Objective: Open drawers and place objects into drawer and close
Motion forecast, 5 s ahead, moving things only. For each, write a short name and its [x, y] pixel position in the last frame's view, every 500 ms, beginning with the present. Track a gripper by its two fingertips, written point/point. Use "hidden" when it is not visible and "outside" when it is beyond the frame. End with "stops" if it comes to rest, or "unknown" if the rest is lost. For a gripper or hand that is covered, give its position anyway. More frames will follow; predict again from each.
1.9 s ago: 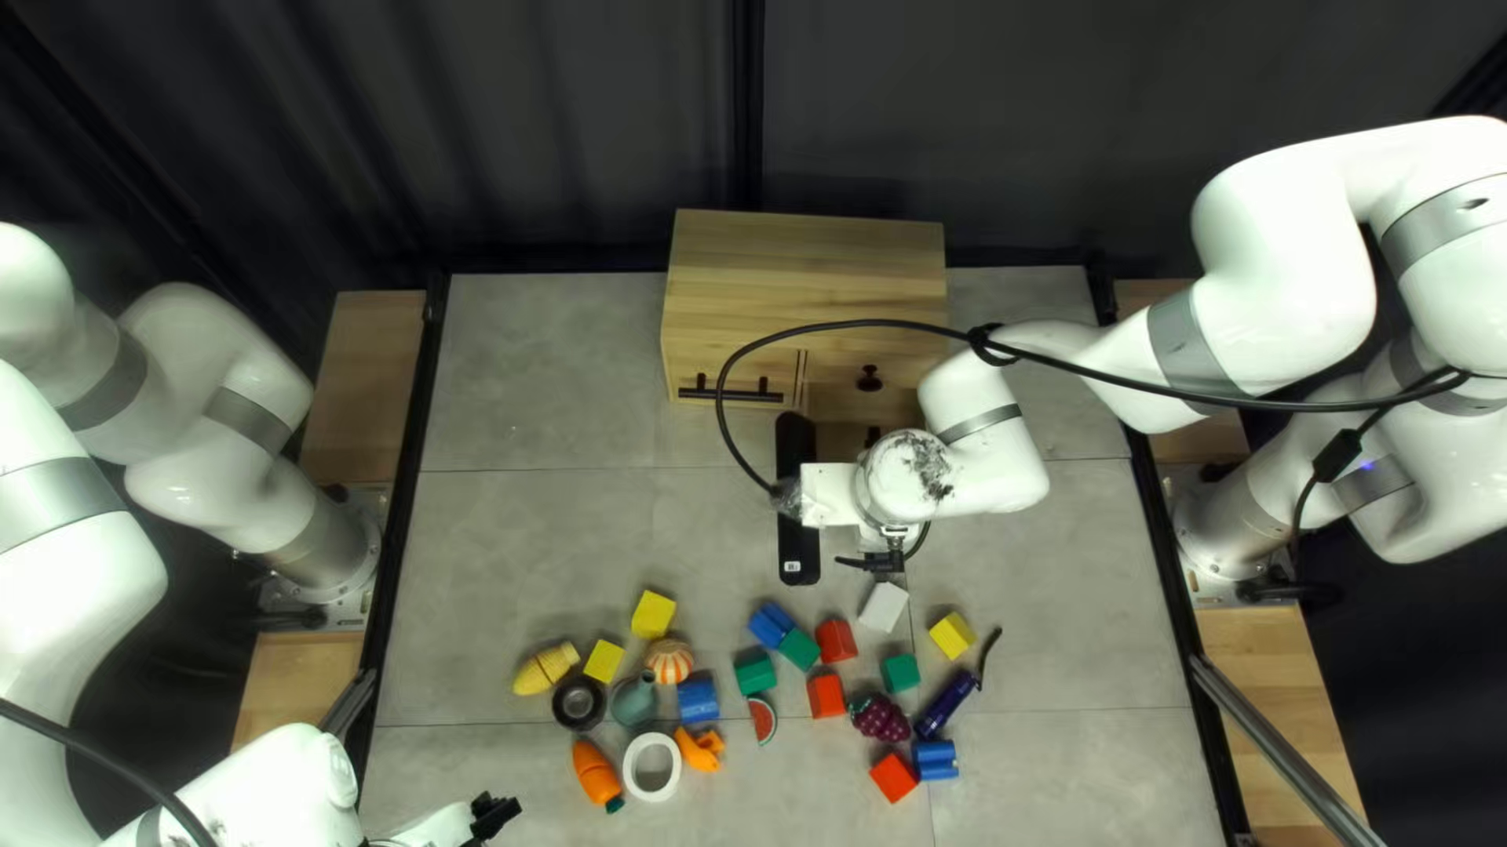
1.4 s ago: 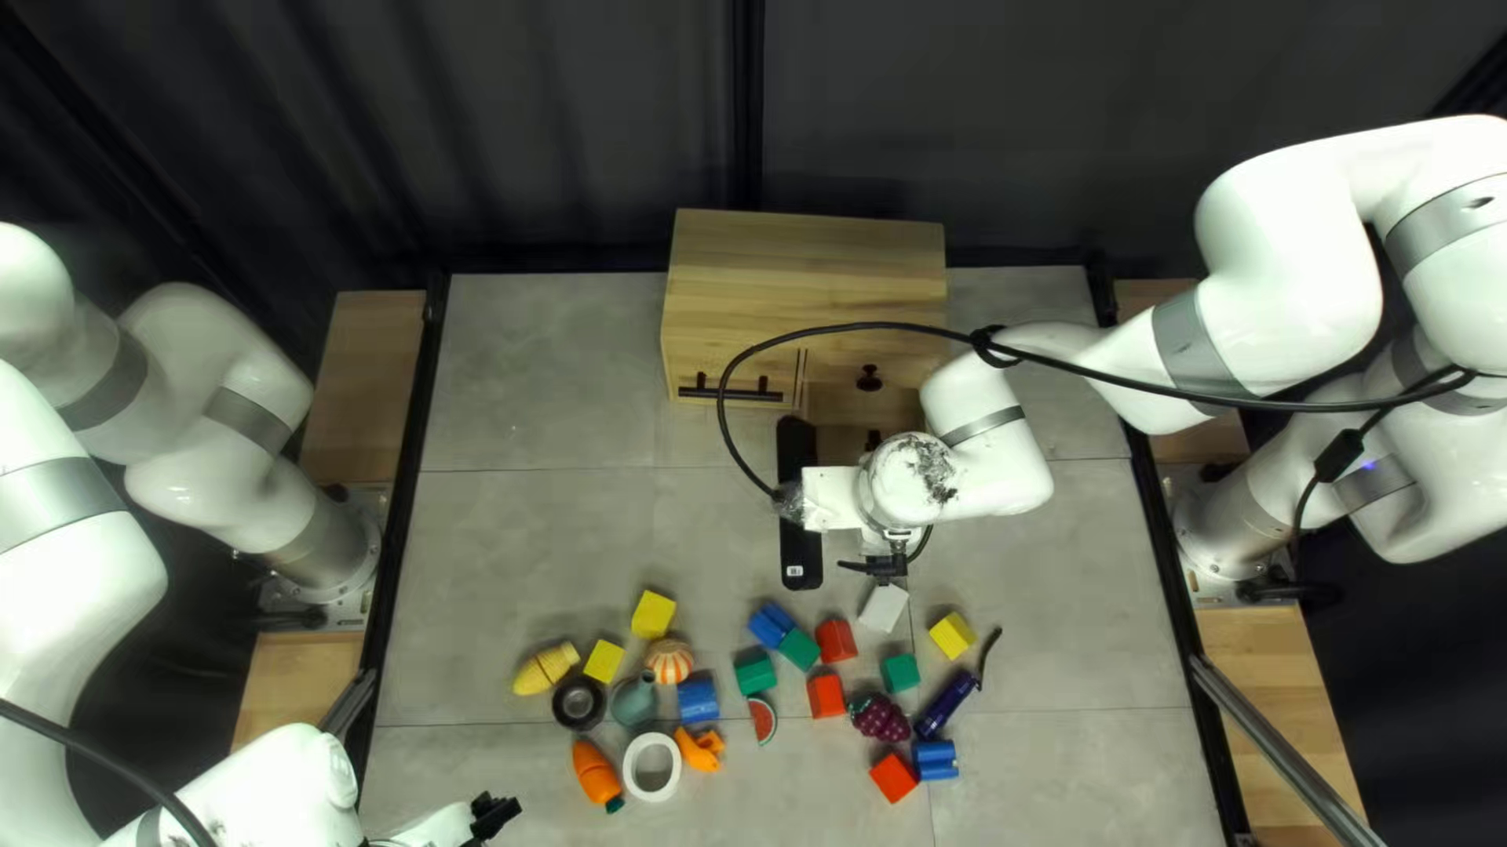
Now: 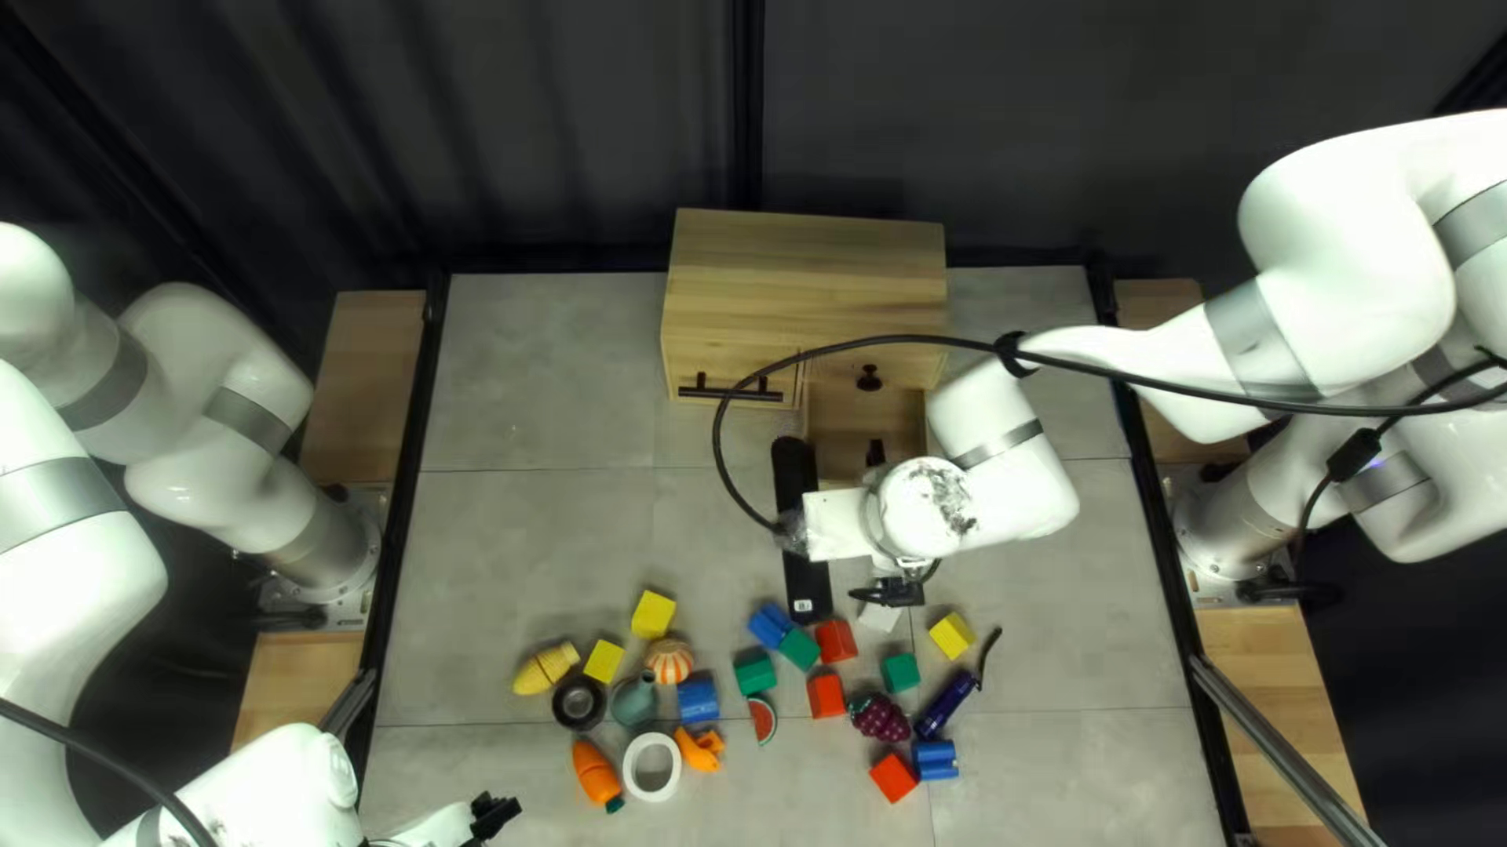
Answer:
right gripper: [869, 463]/[874, 539] [884, 465]/[896, 546] [892, 489]/[917, 571] [880, 534]/[920, 610] [861, 553]/[912, 621] [854, 559]/[908, 622] [852, 564]/[906, 624] [850, 569]/[904, 626] [865, 584]/[898, 615] [852, 499]/[875, 539] [837, 443]/[853, 485]

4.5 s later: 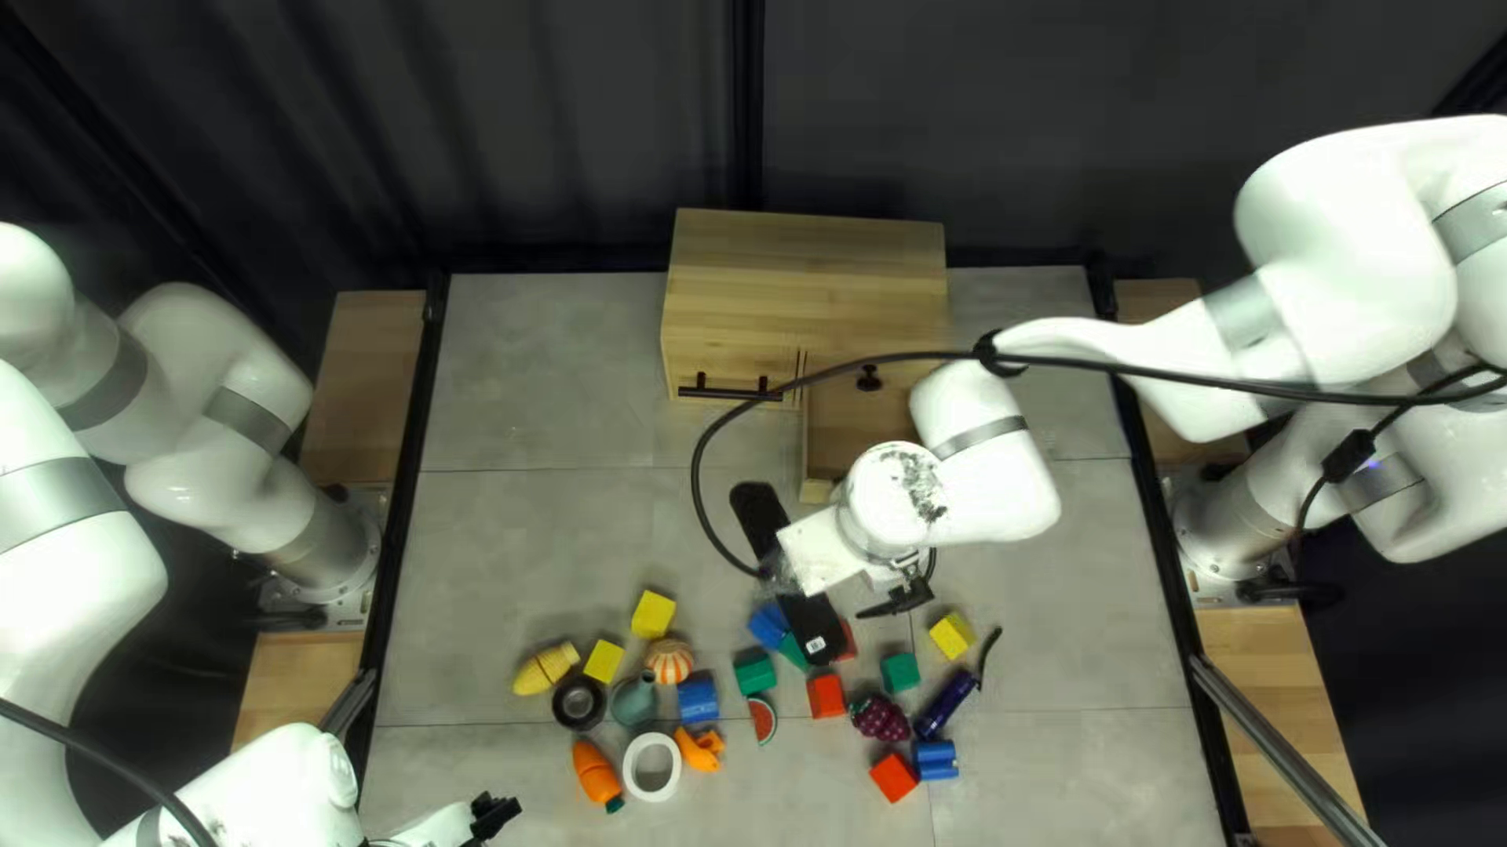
left gripper: [516, 805]/[542, 845] [516, 805]/[542, 845] [516, 805]/[542, 845] [516, 805]/[542, 845] [516, 805]/[542, 845] [516, 805]/[542, 845] [516, 805]/[542, 845] [516, 805]/[542, 845] [516, 805]/[542, 845] [516, 805]/[542, 845] [579, 790]/[583, 845]
right gripper: [852, 501]/[876, 541] [837, 444]/[853, 486] [852, 420]/[867, 463] [866, 424]/[878, 466] [867, 406]/[885, 486] [919, 456]/[938, 548] [984, 540]/[1008, 637] [1043, 644]/[1079, 743] [1094, 700]/[1152, 793] [1108, 704]/[1171, 790] [1109, 704]/[1173, 788]

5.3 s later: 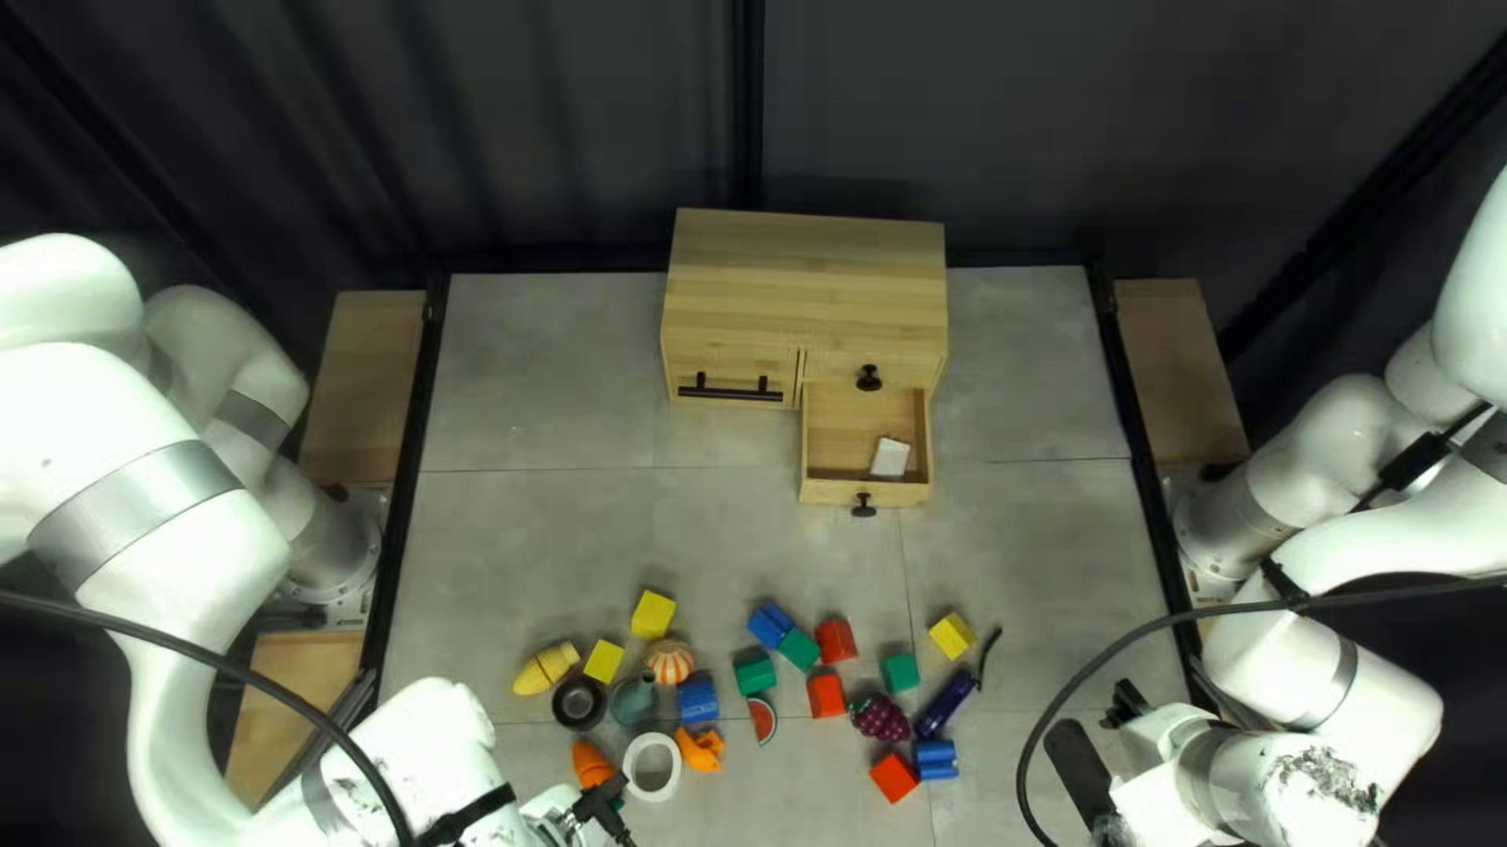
left gripper: [619, 781]/[610, 845] [658, 824]/[630, 845] [642, 765]/[592, 836] [632, 735]/[575, 806] [659, 712]/[605, 787] [672, 698]/[622, 775] [667, 701]/[629, 782] [661, 708]/[633, 791] [660, 724]/[635, 794] [666, 728]/[642, 787] [723, 630]/[701, 690]

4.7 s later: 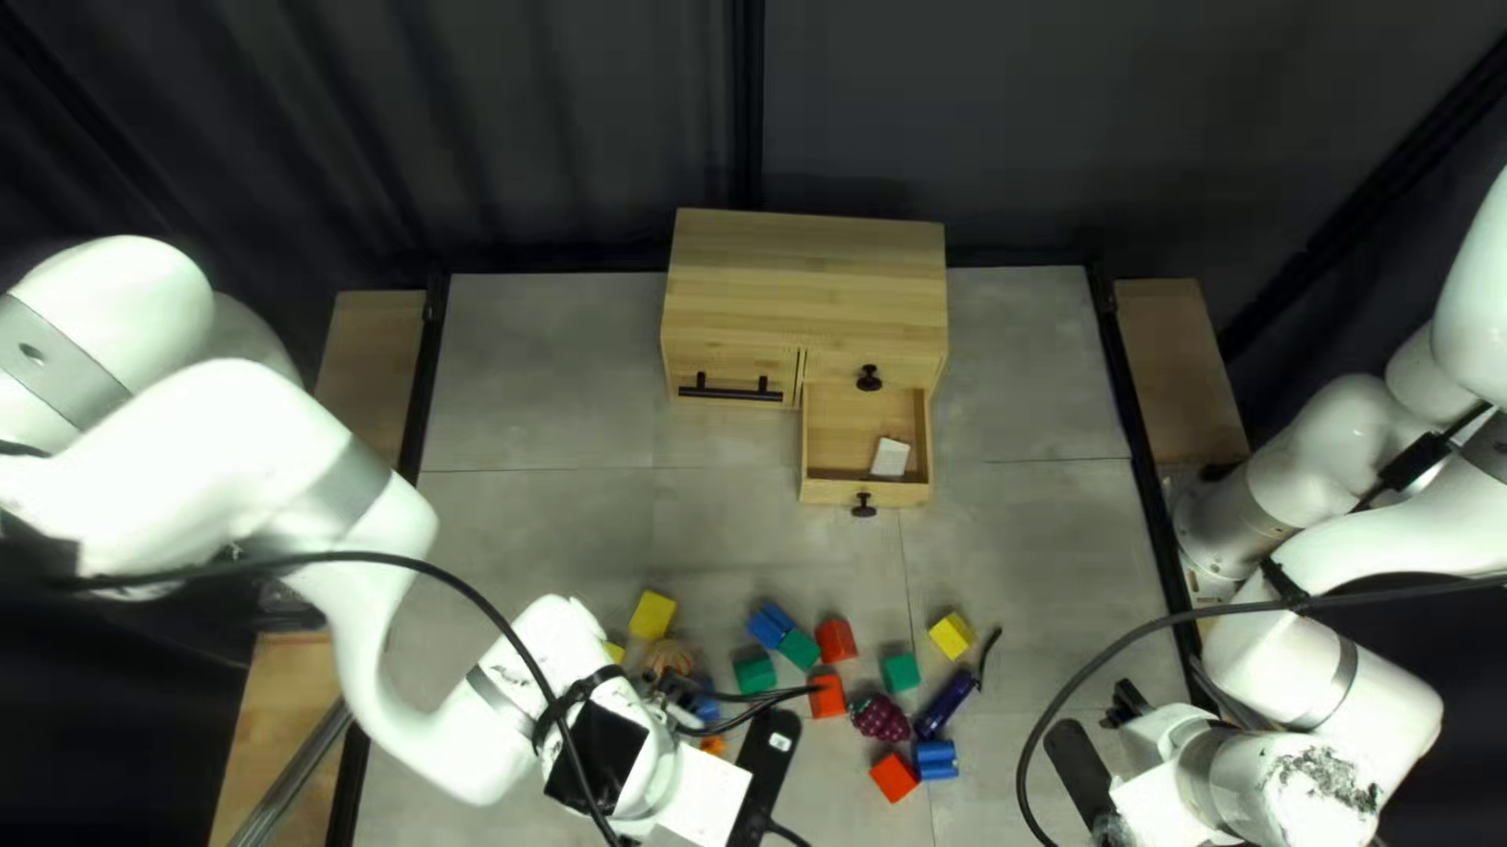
left gripper: [671, 718]/[648, 779] [764, 562]/[743, 620] [782, 522]/[761, 581] [818, 481]/[805, 540] [835, 432]/[829, 489] [847, 414]/[847, 471] [839, 399]/[843, 455] [843, 391]/[852, 447] [838, 372]/[855, 461] [811, 425]/[815, 518] [784, 478]/[775, 574]

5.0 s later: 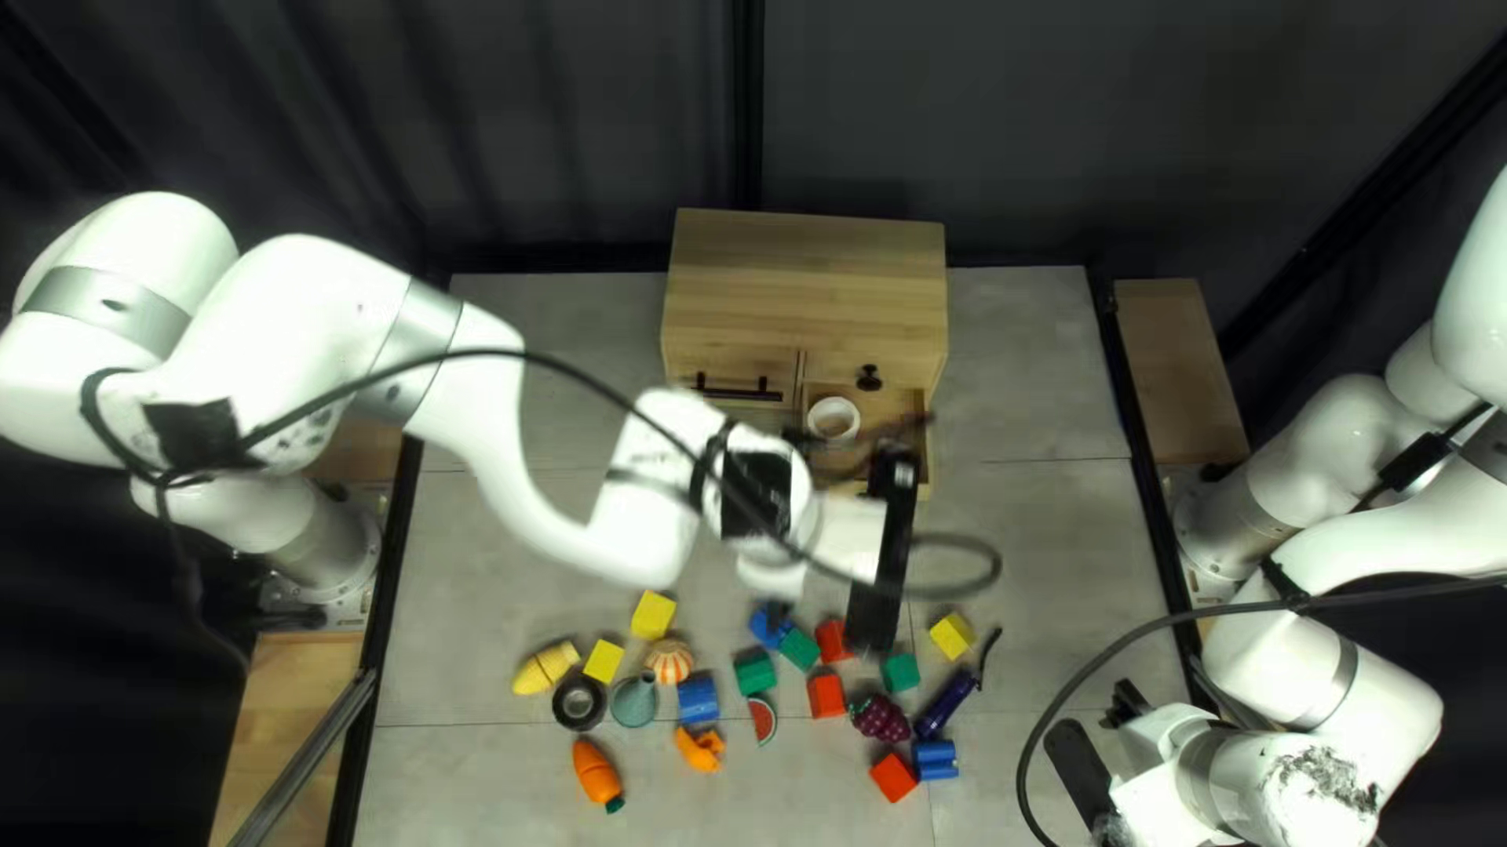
left gripper: [784, 478]/[775, 574] [743, 601]/[704, 707] [712, 652]/[665, 753] [675, 681]/[624, 776] [636, 692]/[582, 781] [600, 695]/[545, 779] [586, 696]/[532, 779] stops
right gripper: [1109, 704]/[1173, 788] [1109, 704]/[1173, 788] [1109, 704]/[1173, 788] [1109, 704]/[1173, 788] [1109, 704]/[1173, 788] [1109, 704]/[1173, 788] [1067, 685]/[1131, 766] [983, 674]/[1047, 750] [936, 673]/[999, 742] [927, 672]/[987, 736] [921, 668]/[980, 731]

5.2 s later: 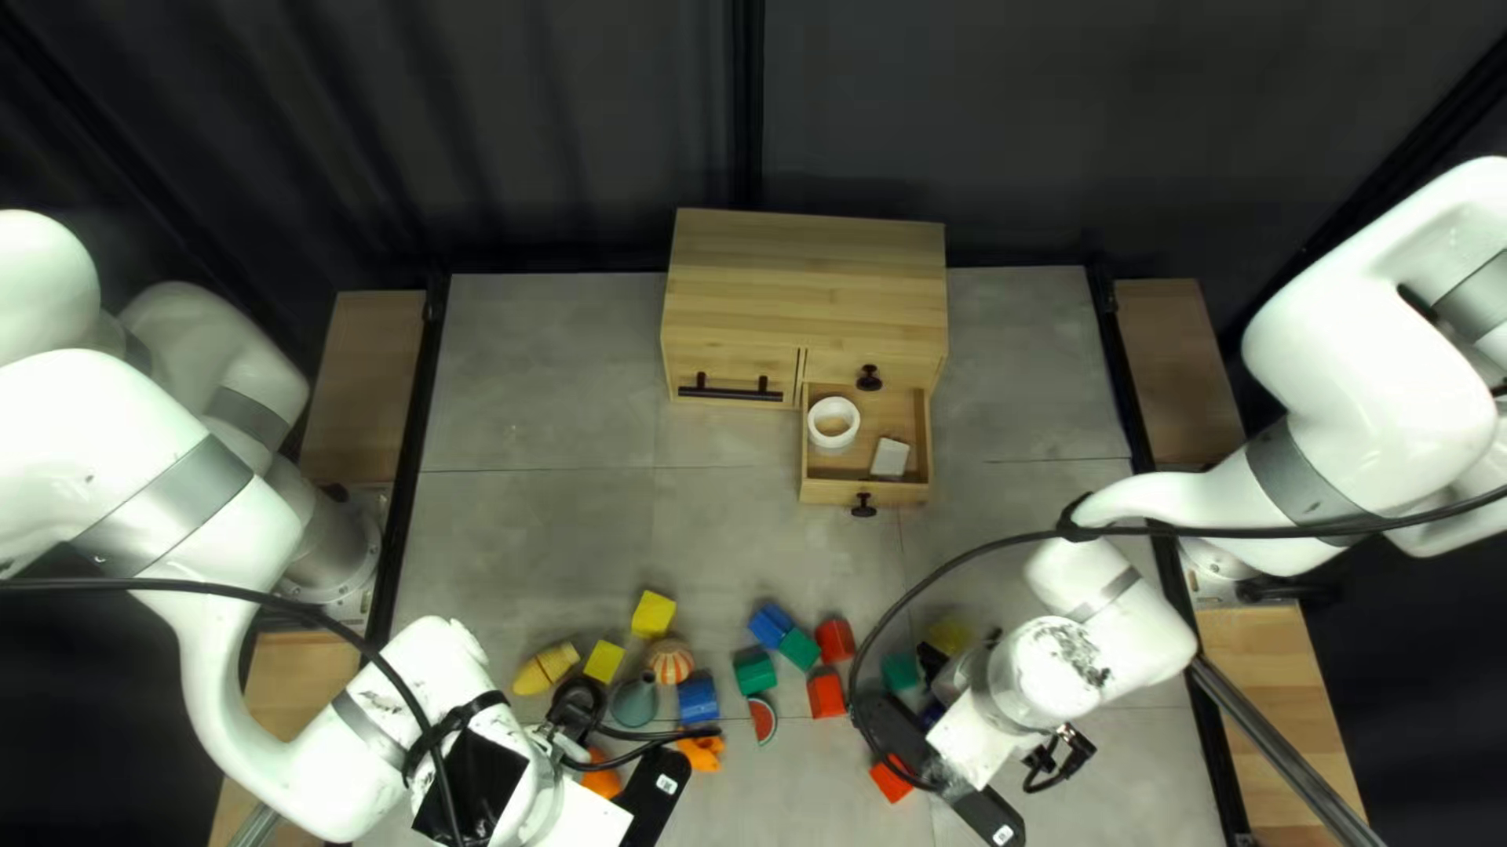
right gripper: [918, 666]/[977, 729] [923, 671]/[975, 726] [928, 675]/[972, 722] [940, 685]/[966, 714] [949, 687]/[975, 715] [973, 609]/[995, 641] [966, 468]/[982, 501] [910, 413]/[922, 446] [893, 418]/[905, 450] [877, 423]/[888, 454] [867, 426]/[878, 456]

